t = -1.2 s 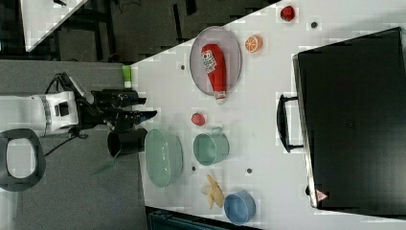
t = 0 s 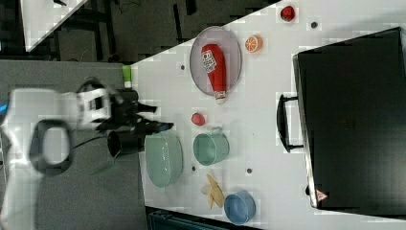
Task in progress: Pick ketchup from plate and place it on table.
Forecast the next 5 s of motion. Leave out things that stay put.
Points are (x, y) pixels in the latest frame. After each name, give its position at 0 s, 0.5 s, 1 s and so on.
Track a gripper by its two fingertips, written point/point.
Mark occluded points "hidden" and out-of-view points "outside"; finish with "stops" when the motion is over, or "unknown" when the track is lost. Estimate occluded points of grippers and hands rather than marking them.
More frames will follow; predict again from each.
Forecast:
red ketchup bottle: (215, 70) (215, 70) (215, 70) (215, 70) (215, 70) (215, 69) (201, 68) (177, 65) (153, 62) (168, 84) (196, 112)
black two-finger gripper: (156, 109)/(173, 125) (171, 97)/(188, 106) (187, 85)/(203, 88) (200, 80)/(216, 81) (211, 77)/(227, 78) (211, 73)/(224, 74) (198, 71)/(210, 71) (174, 71)/(187, 70) (150, 70)/(163, 70) (162, 93)/(177, 93) (189, 122)/(203, 122)

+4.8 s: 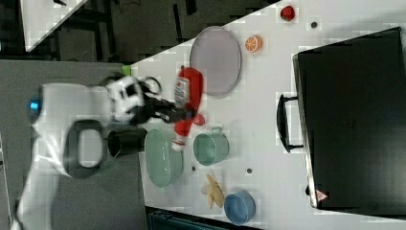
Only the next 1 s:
red ketchup bottle: (188, 104) (209, 125) (225, 130)
black two-finger gripper: (180, 113)/(195, 113) (202, 134)/(216, 134) (218, 140)/(231, 141)

